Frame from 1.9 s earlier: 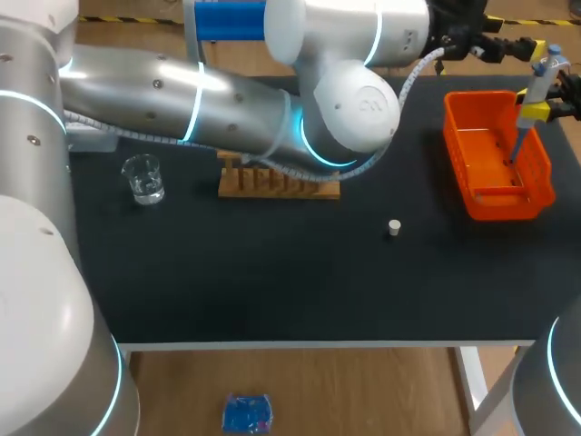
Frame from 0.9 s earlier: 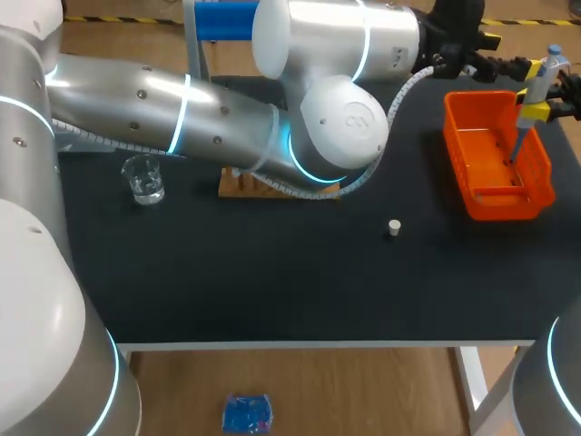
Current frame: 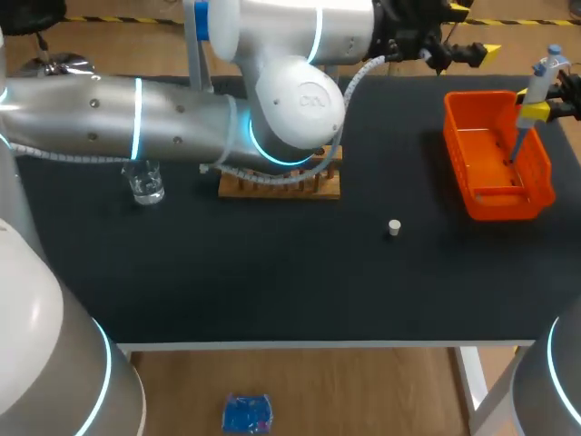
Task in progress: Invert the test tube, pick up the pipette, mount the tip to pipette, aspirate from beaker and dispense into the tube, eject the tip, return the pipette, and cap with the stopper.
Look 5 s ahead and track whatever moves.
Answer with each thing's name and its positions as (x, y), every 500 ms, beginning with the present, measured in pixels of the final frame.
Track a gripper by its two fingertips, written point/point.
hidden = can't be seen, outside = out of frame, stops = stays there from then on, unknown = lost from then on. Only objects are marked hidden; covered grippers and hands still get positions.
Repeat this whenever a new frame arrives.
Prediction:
robot's left gripper: (470, 15)/(497, 48) (444, 31)/(462, 68) (434, 56)/(428, 89) (439, 90)/(409, 119) (435, 118)/(418, 149) (419, 119)/(422, 158) (367, 113)/(378, 153) (319, 129)/(335, 169) (303, 123)/(318, 162) (300, 126)/(316, 162) (301, 127)/(318, 164)

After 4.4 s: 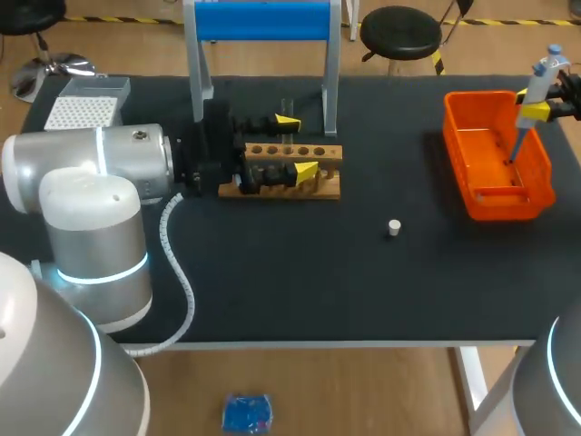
white and blue pipette: (535, 102) (525, 102) (516, 103) (507, 104) (452, 115) (414, 132) (379, 147) (348, 159) (323, 161) (310, 159) (305, 158)
robot's right gripper: (518, 109)/(513, 101) (518, 109)/(513, 101) (518, 109)/(513, 101) (492, 115)/(486, 106) (433, 125)/(427, 116) (394, 146)/(389, 136) (362, 159)/(357, 148) (329, 172)/(325, 161) (304, 175)/(300, 164) (290, 169)/(286, 158) (286, 170)/(282, 160)

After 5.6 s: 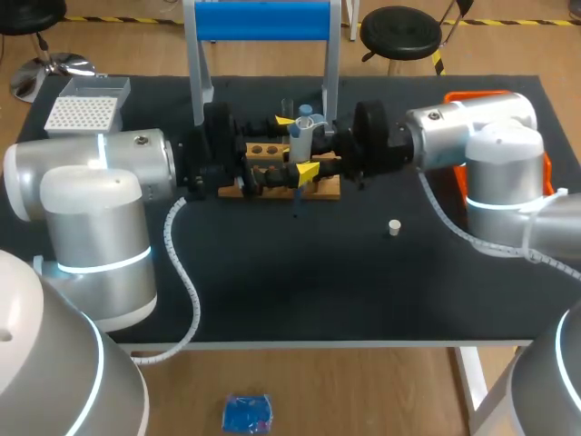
white and blue pipette: (302, 158) (300, 160) (300, 162) (301, 163) (301, 163) (301, 163) (301, 163) (301, 163) (301, 163) (285, 153) (243, 128)
robot's left gripper: (301, 127)/(318, 164) (305, 137)/(312, 150) (307, 139)/(312, 149) (308, 140)/(312, 150) (307, 140)/(312, 150) (307, 140)/(312, 150) (307, 140)/(312, 150) (307, 140)/(312, 150) (307, 140)/(312, 150) (307, 140)/(312, 150) (272, 116)/(277, 125)
robot's right gripper: (283, 170)/(279, 159) (281, 171)/(277, 161) (282, 173)/(277, 156) (301, 178)/(288, 140) (351, 138)/(343, 101) (346, 85)/(346, 50) (315, 48)/(319, 16) (307, 44)/(312, 14) stops

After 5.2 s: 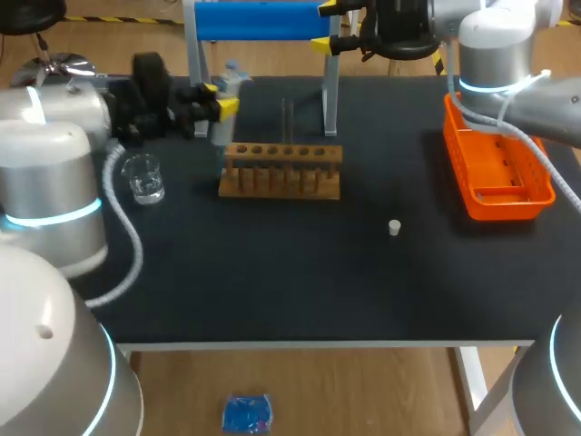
white and blue pipette: (226, 118) (147, 82) (139, 62) (170, 53) (186, 45) (201, 38) (214, 35) (220, 34) (222, 33) hidden hidden
robot's left gripper: (233, 94)/(239, 102) (141, 58)/(148, 63) (139, 30)/(147, 34) (171, 23)/(181, 26) (183, 15)/(193, 18) (200, 7)/(210, 9) (211, 8)/(222, 9) (216, 9)/(227, 10) stops

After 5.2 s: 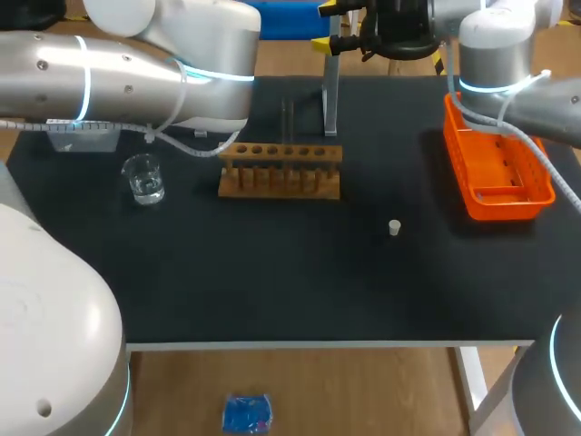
robot's left gripper: (218, 13)/(229, 14) (220, 18)/(231, 19) (214, 20)/(241, 22) (209, 17)/(250, 21) (223, 15)/(261, 30) (237, 43)/(266, 69) (230, 82)/(256, 111) (235, 98)/(262, 125) (252, 107)/(278, 132) stops

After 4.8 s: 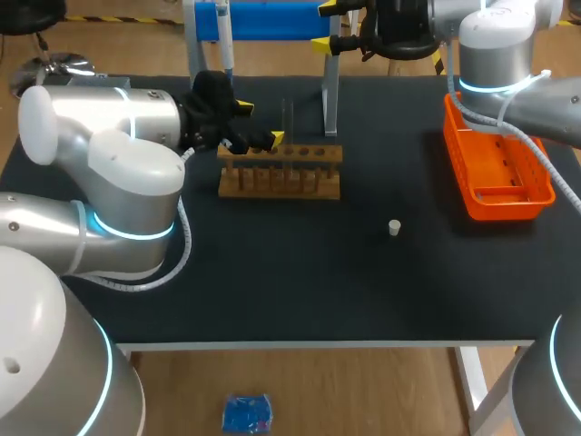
robot's right gripper: (309, 43)/(315, 14) (327, 67)/(331, 35) (386, 112)/(389, 78) (435, 169)/(435, 133) (439, 223)/(441, 186) (416, 243)/(419, 207) (406, 244)/(409, 209) (395, 244)/(399, 210) (389, 244)/(393, 210) (385, 236)/(388, 213) (384, 236)/(388, 216)

